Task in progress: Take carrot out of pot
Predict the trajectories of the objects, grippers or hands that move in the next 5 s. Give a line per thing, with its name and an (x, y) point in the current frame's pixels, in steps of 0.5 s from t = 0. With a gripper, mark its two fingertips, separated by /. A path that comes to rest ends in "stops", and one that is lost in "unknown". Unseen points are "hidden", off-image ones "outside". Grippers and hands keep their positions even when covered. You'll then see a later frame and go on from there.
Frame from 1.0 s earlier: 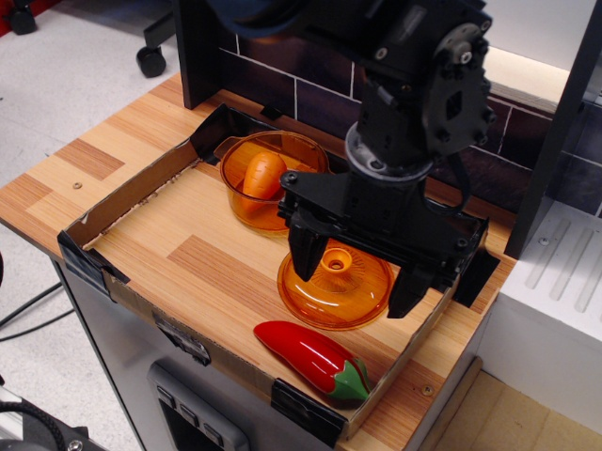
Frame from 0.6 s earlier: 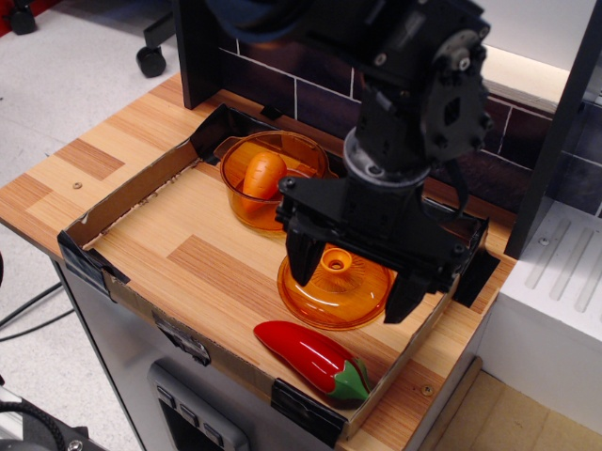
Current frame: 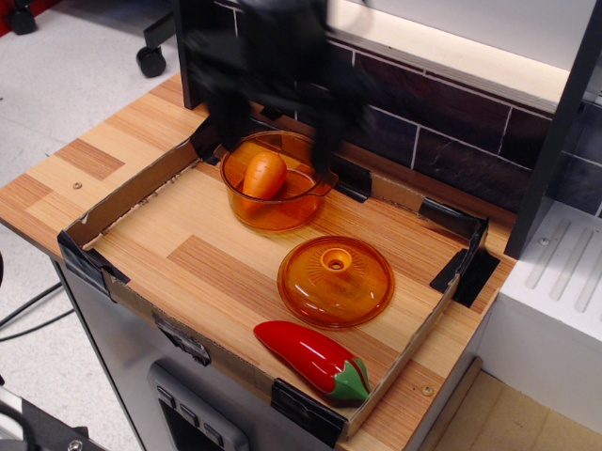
orange toy carrot: (262, 180) (262, 180) (262, 180) (260, 180) (255, 179) (255, 170) (254, 146) (245, 119) (234, 170) (313, 187) (353, 198)
black robot gripper: (229, 148)/(320, 171) (220, 128)/(297, 149) (222, 154)/(293, 173) (225, 170)/(293, 186) (230, 179)/(297, 193) (230, 178)/(293, 185) (228, 160)/(281, 168) (218, 138)/(268, 145) (206, 186)/(257, 199) (285, 202)/(336, 218) (319, 210)/(373, 227)

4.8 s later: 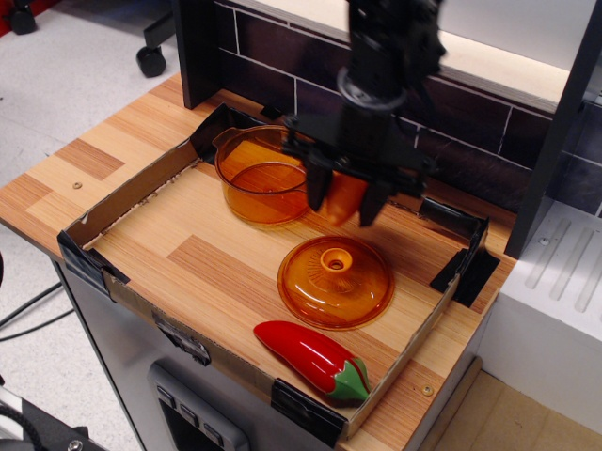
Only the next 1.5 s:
orange toy carrot: (346, 195) (363, 203) (379, 211) (392, 217)
black robot gripper: (315, 210)/(366, 225) (324, 211)/(384, 230) (333, 213)/(401, 235) (340, 214)/(416, 240)

